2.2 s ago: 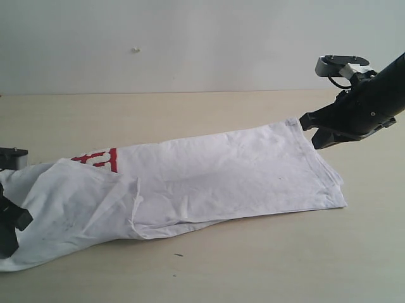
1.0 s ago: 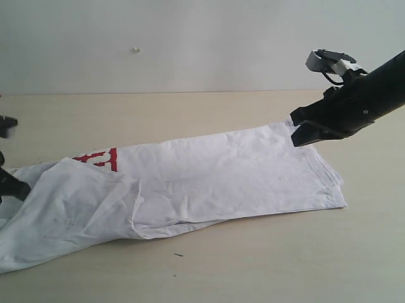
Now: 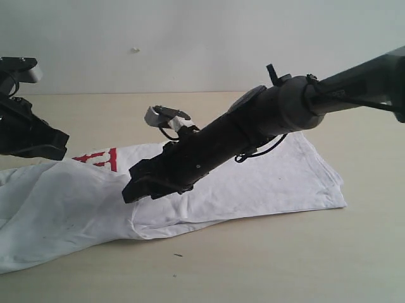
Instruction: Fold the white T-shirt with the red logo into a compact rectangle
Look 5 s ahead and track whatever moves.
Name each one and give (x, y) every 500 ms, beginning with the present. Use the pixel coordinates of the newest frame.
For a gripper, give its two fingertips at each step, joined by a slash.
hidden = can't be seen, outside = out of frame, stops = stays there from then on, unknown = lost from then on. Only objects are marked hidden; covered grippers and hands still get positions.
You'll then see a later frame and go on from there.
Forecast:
robot's left gripper: (66, 156)/(66, 157) (68, 152)/(68, 152) (68, 152)/(69, 152) (69, 152)/(69, 152) (69, 154)/(70, 154) (69, 154)/(70, 154) (71, 186)/(71, 186) (24, 243)/(24, 244) (26, 198)/(26, 199) (22, 157)/(22, 157) (20, 153)/(21, 153)
robot's right gripper: (122, 200)/(149, 196) (114, 214)/(144, 215) (102, 210)/(130, 211) (116, 210)/(119, 211) (134, 210)/(136, 209) (142, 191)/(150, 185) (158, 184)/(162, 181) (225, 138)/(225, 138) (289, 168)/(290, 168) (308, 195)/(308, 195) (319, 216)/(320, 216)

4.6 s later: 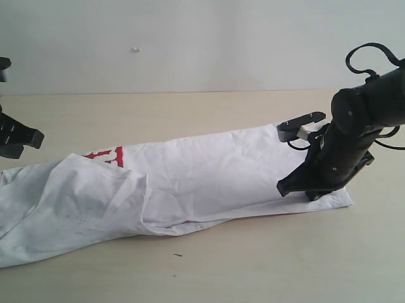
white T-shirt with red logo: (173, 186) (174, 188) (175, 190) (177, 193) (182, 199) (182, 199) (182, 199) (182, 199) (193, 195) (227, 193) (246, 200)
robot's left gripper: (20, 155)/(21, 155) (20, 156)/(21, 156) (22, 156)/(23, 156) (24, 154)/(25, 154) (13, 159)/(25, 160) outside outside/(16, 189) outside/(11, 198) (17, 161)/(22, 159) (180, 103)/(186, 103) (243, 132)/(275, 135)
robot's right gripper: (310, 199)/(311, 199) (319, 206)/(319, 206) (319, 167)/(322, 167) (323, 191)/(324, 191) (332, 206)/(333, 205) (300, 165)/(313, 165) (291, 157)/(304, 157) (291, 157)/(304, 156) (288, 143)/(301, 142) (290, 80)/(314, 82) (303, 87)/(328, 88)

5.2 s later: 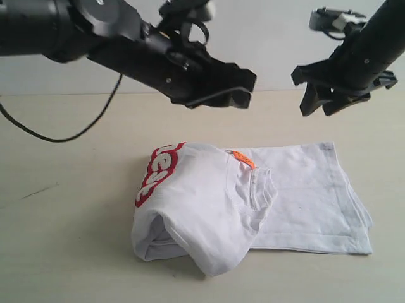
white T-shirt with red logo: (247, 202) (246, 201) (244, 201) (244, 201) (242, 201) (263, 195) (283, 189) (302, 184) (315, 186) (327, 188) (295, 193)
robot's left gripper: (221, 101)/(253, 102) (103, 71)/(133, 74) (101, 72)/(131, 74) (100, 79)/(131, 81) (100, 79)/(131, 81) (100, 79)/(131, 81) (100, 79)/(131, 81) (100, 80)/(131, 83) (100, 81)/(131, 83) (108, 85)/(138, 90) (113, 89)/(142, 95)
robot's right gripper: (300, 113)/(324, 113) (251, 178)/(273, 181) (245, 167)/(266, 171) (243, 181)/(266, 181) (232, 187)/(255, 187) (243, 187)/(245, 187) (286, 131)/(289, 130) (387, 115)/(390, 113) (391, 107)/outside (340, 144)/(341, 144) (262, 196)/(262, 196)

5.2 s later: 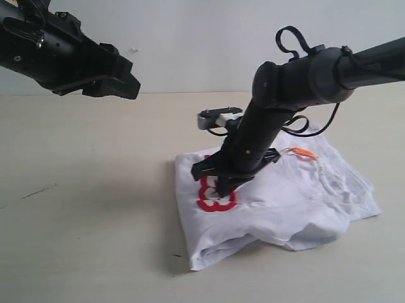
white T-shirt with red logo: (270, 195) (236, 202) (230, 200) (223, 197) (216, 195) (216, 195) (216, 195) (209, 197) (211, 192) (228, 186) (248, 181)
robot's left gripper: (113, 89)/(142, 95) (110, 96)/(132, 102) (168, 247)/(169, 247) (128, 220)/(129, 220) (120, 175)/(121, 175) (115, 149)/(115, 149) (116, 149)/(116, 149) (117, 149)/(118, 149) (118, 148)/(118, 148) (119, 145)/(119, 146) (131, 149)/(131, 150)
robot's right gripper: (221, 197)/(221, 197) (202, 166)/(202, 166) (299, 158)/(300, 158) (299, 189)/(299, 189) (278, 185)/(291, 185) (257, 187)/(281, 189) (254, 191)/(278, 193) (249, 195)/(260, 196) (250, 159)/(251, 159) (291, 118)/(292, 118) (306, 122)/(321, 115)

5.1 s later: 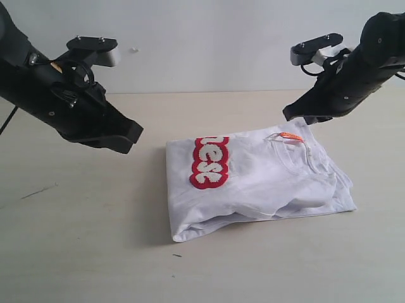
white T-shirt with red logo: (254, 179) (244, 180) (224, 183) (203, 187) (197, 188) stops
robot's left gripper: (132, 149)/(132, 149) (146, 167)/(146, 167) (142, 172)/(142, 172) (144, 208)/(144, 208) (145, 224)/(146, 225) (208, 196)/(209, 196) (238, 241)/(239, 241) (179, 169)/(179, 169) (108, 99)/(109, 99) (53, 30)/(53, 30) outside
robot's right gripper: (306, 120)/(313, 118) (246, 189)/(246, 189) (205, 196)/(206, 196) (251, 169)/(251, 169) (248, 150)/(248, 150) (248, 115)/(249, 114) (249, 109)/(250, 109) (253, 118)/(253, 118) (278, 82)/(278, 82) (307, 29)/(307, 29) outside

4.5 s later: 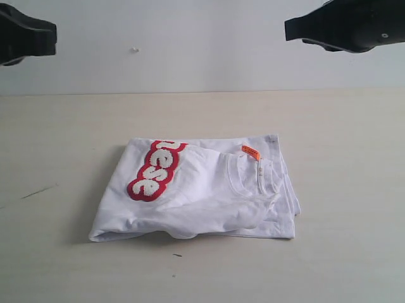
robot's left gripper: (58, 33)/(58, 33) outside outside outside outside outside outside outside outside outside outside
robot's right gripper: (304, 33)/(305, 32) outside outside outside stops

